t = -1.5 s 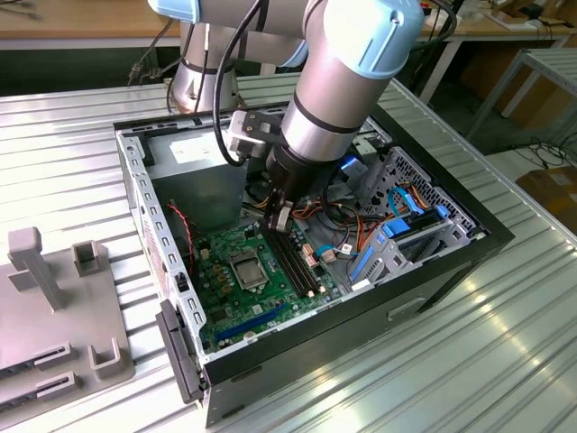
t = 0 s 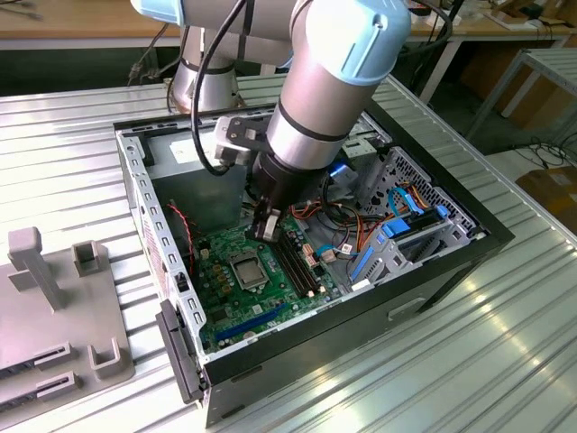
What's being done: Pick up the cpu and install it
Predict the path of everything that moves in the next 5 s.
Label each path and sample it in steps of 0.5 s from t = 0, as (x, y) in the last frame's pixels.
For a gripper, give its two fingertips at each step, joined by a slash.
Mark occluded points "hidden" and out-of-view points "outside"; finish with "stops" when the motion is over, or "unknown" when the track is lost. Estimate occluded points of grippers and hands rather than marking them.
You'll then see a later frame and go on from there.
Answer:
gripper: (256, 237)/(256, 238) (251, 240)/(251, 240) (250, 240)/(250, 241) (250, 240)/(250, 241) (250, 241)/(250, 241) (250, 241)/(250, 241) (252, 240)/(252, 240) (259, 237)/(259, 237) (264, 233)/(264, 234) (269, 231)/(269, 231) (270, 230)/(270, 230)

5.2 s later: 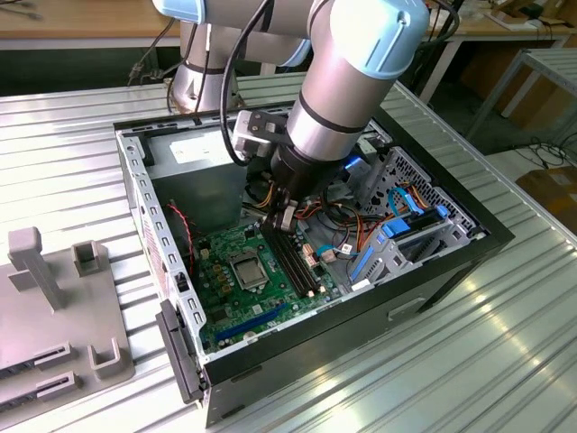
gripper: (270, 230)/(270, 230) (270, 230)/(270, 230) (270, 230)/(270, 230) (268, 221)/(268, 221) (268, 219)/(268, 219) (268, 219)/(268, 219) (269, 216)/(269, 217) stops

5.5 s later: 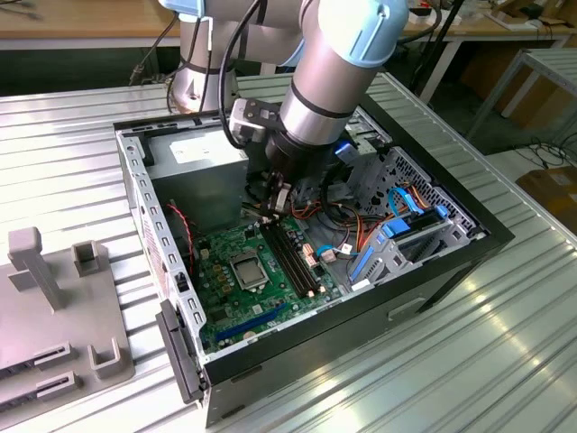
gripper: (266, 214)/(266, 214) (263, 215)/(263, 215) (260, 217)/(260, 217) (261, 220)/(261, 220) (263, 224)/(263, 224) (263, 225)/(263, 225) (262, 226)/(262, 227) (262, 228)/(262, 228) (263, 229)/(263, 230) (265, 233)/(265, 234) (265, 235)/(265, 235)

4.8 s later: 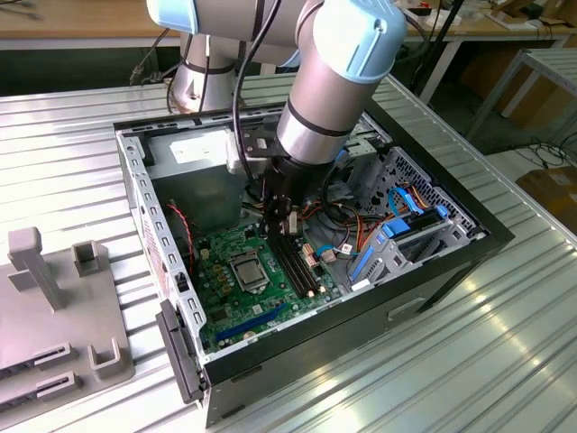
gripper: (265, 234)/(265, 235) (265, 235)/(265, 236) (263, 236)/(263, 237) (263, 237)/(263, 237) (263, 237)/(263, 237) (263, 237)/(263, 237) (263, 237)/(263, 238) (263, 238)/(263, 238) (263, 239)/(264, 240) (265, 243)/(265, 244) (267, 249)/(267, 249)

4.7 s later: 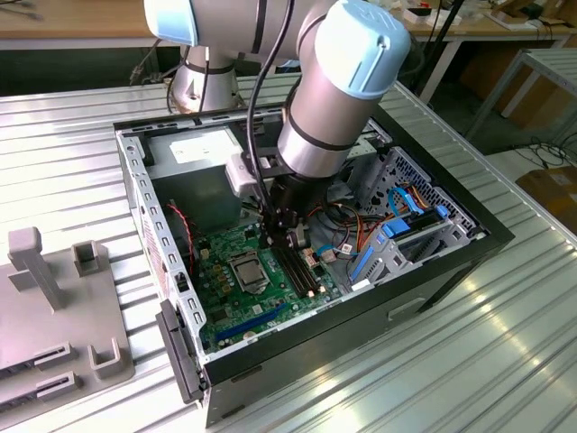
gripper: (266, 245)/(266, 246) (269, 252)/(269, 253) (270, 258)/(270, 258) (270, 262)/(270, 262) (271, 266)/(271, 266) (271, 268)/(271, 268) (271, 270)/(271, 270) stops

